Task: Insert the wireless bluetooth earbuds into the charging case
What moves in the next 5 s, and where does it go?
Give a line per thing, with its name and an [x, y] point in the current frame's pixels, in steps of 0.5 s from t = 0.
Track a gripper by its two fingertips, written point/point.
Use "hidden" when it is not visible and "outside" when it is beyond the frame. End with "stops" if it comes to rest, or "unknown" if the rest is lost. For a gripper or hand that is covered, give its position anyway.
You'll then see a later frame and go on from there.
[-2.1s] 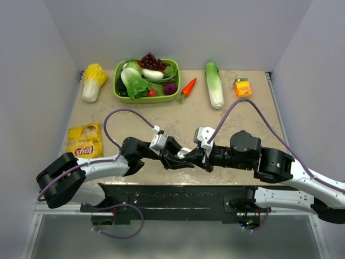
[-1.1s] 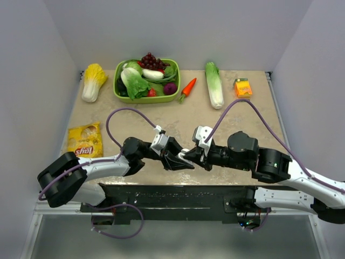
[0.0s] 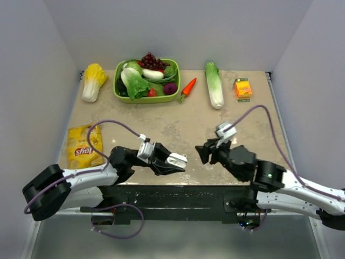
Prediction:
white charging case: [177, 160] [161, 162] [159, 162] [161, 163] [161, 164] [162, 164] [166, 159] [169, 155] [175, 155] [181, 156] [182, 154]
white earbud: hidden hidden hidden hidden hidden hidden hidden hidden [196, 165] [190, 163] [186, 158]
robot's left gripper: [186, 163]/[185, 169] [169, 161]/[169, 168] [172, 161]/[172, 168] [172, 162]/[172, 169] [173, 163]/[172, 171] [173, 164]/[173, 171] [173, 162]/[173, 170] [179, 156]/[179, 163] [186, 159]/[185, 165] [192, 159]/[190, 166] [192, 160]/[190, 166]
robot's right gripper: [195, 146]/[206, 140] [182, 154]/[188, 151] [184, 151]/[190, 149] [184, 154]/[188, 152] [181, 154]/[185, 152] [181, 155]/[182, 154] [188, 145]/[188, 145] [201, 146]/[201, 146] [199, 165]/[199, 165] [192, 161]/[192, 161] [184, 156]/[184, 156]

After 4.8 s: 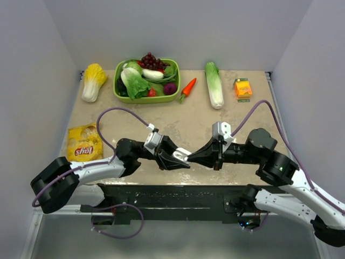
white charging case: [182, 155] [182, 154] [181, 152] [181, 151] [182, 152] [180, 149] [181, 146] [185, 132] [177, 128] [174, 125] [170, 126]
robot's left gripper: [192, 160]/[190, 166] [191, 160]/[189, 166] [191, 159]/[189, 165] [191, 156]/[190, 162] [191, 156]/[189, 163] [189, 150]/[189, 156] [190, 149]/[190, 155] [192, 135]/[194, 140] [178, 132]/[182, 133] [174, 128]/[178, 128] [163, 130]/[170, 129]
robot's right gripper: [187, 157]/[187, 157] [184, 155]/[184, 155] [185, 155]/[185, 155] [183, 159]/[185, 151] [192, 135]/[194, 132] [184, 138]/[185, 137] [182, 142]/[183, 140] [196, 135]/[203, 132] [195, 145]/[203, 142] [192, 148]/[200, 145] [191, 148]/[200, 145]

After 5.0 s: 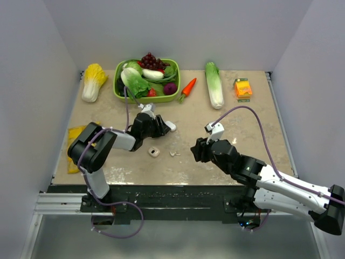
robot's left gripper: [163, 130]/[170, 129] [139, 127]/[154, 122] [140, 149]/[157, 147] [142, 150]/[159, 152] [149, 160]/[149, 160] [154, 160]/[154, 160] [156, 157]/[156, 157] [157, 157]/[158, 157] [139, 155]/[157, 156] [143, 152]/[161, 153] [147, 152]/[162, 152]
robot's right gripper: [191, 148]/[200, 145] [191, 147]/[199, 144] [185, 152]/[193, 149] [186, 152]/[193, 149] [186, 152]/[194, 149] [187, 153]/[194, 149] [187, 153]/[194, 150] [188, 154]/[195, 151] stops

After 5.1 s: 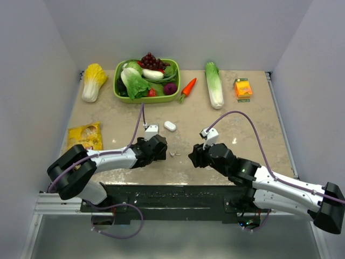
beige charging case: hidden hidden hidden hidden hidden [161, 148] [168, 154] [170, 153] stops
robot's left gripper: [147, 152]/[162, 152] [147, 151]/[161, 152] [147, 151]/[160, 151] [149, 152]/[160, 152] [147, 149]/[158, 150] [161, 146]/[169, 154] [169, 150]/[175, 160] [168, 148]/[175, 159] stops
robot's right gripper: [189, 155]/[196, 151] [189, 155]/[197, 151] [189, 155]/[197, 151] [189, 155]/[197, 151] [188, 152]/[197, 148] [176, 143]/[188, 135] [170, 150]/[182, 142] [169, 153]/[180, 145] [171, 150]/[183, 142] [173, 150]/[185, 141] [170, 152]/[182, 144]

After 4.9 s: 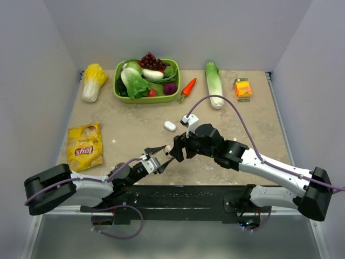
robot's right gripper: [170, 152]/[182, 144] [171, 151]/[182, 143] [172, 149]/[184, 142] [173, 148]/[185, 141] [170, 149]/[179, 142] [168, 152]/[173, 148] [169, 152]/[171, 150] [170, 152]/[173, 149] [171, 151]/[174, 148] stops

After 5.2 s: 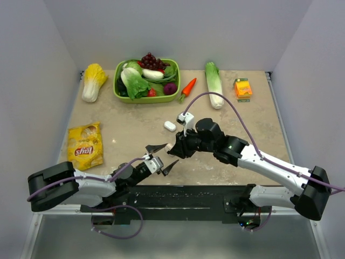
beige charging case: [170, 148] [171, 150] [170, 150] [170, 151] [171, 152] stops
robot's right gripper: [171, 151]/[174, 148] [171, 153]/[174, 150] [171, 153]/[174, 151] [171, 153]/[174, 151] [170, 154]/[175, 150] [169, 149]/[178, 142] [169, 152]/[180, 143] [169, 151]/[181, 143] [171, 149]/[182, 141] [175, 145]/[187, 138] [173, 148]/[180, 143]

